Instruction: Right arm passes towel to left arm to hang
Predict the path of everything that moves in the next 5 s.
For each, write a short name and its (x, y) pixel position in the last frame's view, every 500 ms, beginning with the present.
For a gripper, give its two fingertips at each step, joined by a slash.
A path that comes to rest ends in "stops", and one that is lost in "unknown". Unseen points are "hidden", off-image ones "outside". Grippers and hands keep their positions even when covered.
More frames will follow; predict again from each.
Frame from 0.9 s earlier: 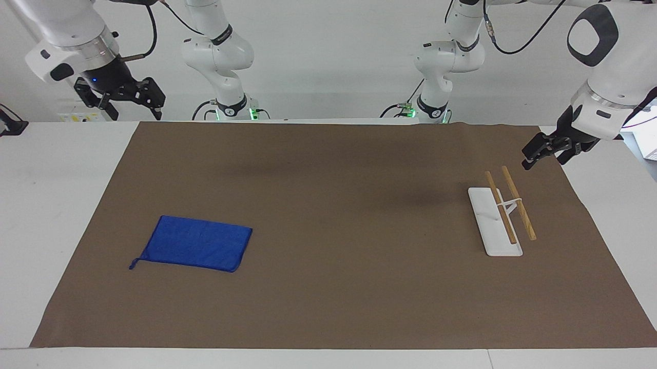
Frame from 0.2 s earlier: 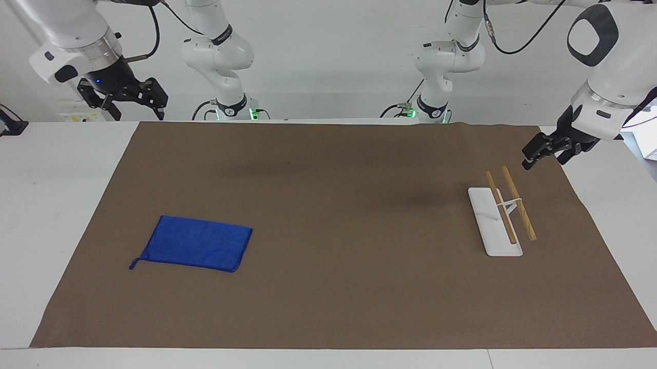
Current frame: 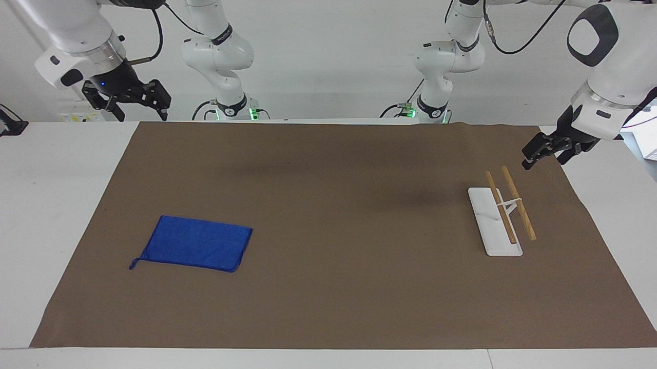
blue towel: (196, 243) (196, 243) (196, 243) (196, 243) (196, 243) (196, 244) (210, 235) (253, 211) (294, 183) (320, 164) (334, 168)
robot's left gripper: (529, 167)/(561, 161) (528, 166)/(561, 161) (522, 147)/(558, 146) (533, 144)/(569, 144) (533, 144)/(569, 144) (533, 144)/(569, 144) (533, 144)/(569, 144) (531, 144)/(568, 144) (507, 140)/(538, 132) (450, 164)/(465, 146) (397, 165)/(401, 144)
robot's right gripper: (124, 118)/(163, 117) (160, 182)/(196, 180) (182, 218)/(212, 217) (178, 226)/(203, 225) (182, 231)/(206, 231) (190, 232)/(198, 232) (198, 222)/(199, 222) (234, 195)/(236, 195) (294, 163)/(295, 164) (310, 152)/(311, 153) (325, 154)/(326, 155)

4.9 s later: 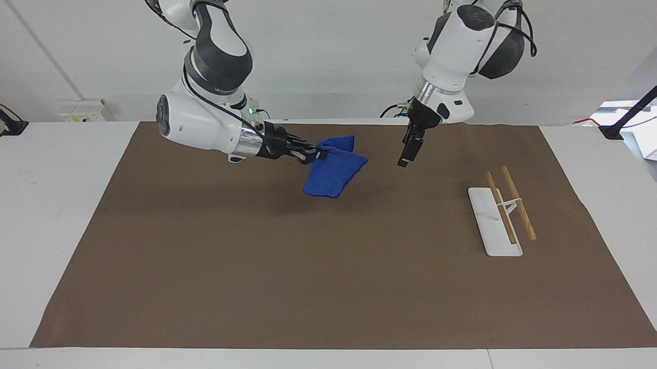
blue towel: (334, 168) (339, 168) (338, 168) (336, 168) (340, 168) (398, 188) (438, 195) (485, 193) (510, 203) (520, 208) (511, 213)
robot's left gripper: (403, 165)/(406, 145) (383, 175)/(383, 153) (373, 176)/(373, 158) (363, 169)/(364, 158) (366, 167)/(366, 166) (389, 172)/(389, 172) (461, 168)/(461, 167) (539, 179)/(540, 179) (581, 183)/(581, 182) (575, 194)/(575, 194) (576, 198)/(580, 189)
robot's right gripper: (324, 154)/(325, 155) (328, 155)/(329, 155) (328, 155)/(329, 156) (328, 155)/(329, 156) (328, 155)/(329, 156) (308, 159)/(319, 166) (204, 169)/(236, 172) (114, 111)/(156, 114) (123, 115)/(165, 116) (115, 109)/(156, 111) (115, 107)/(156, 109)

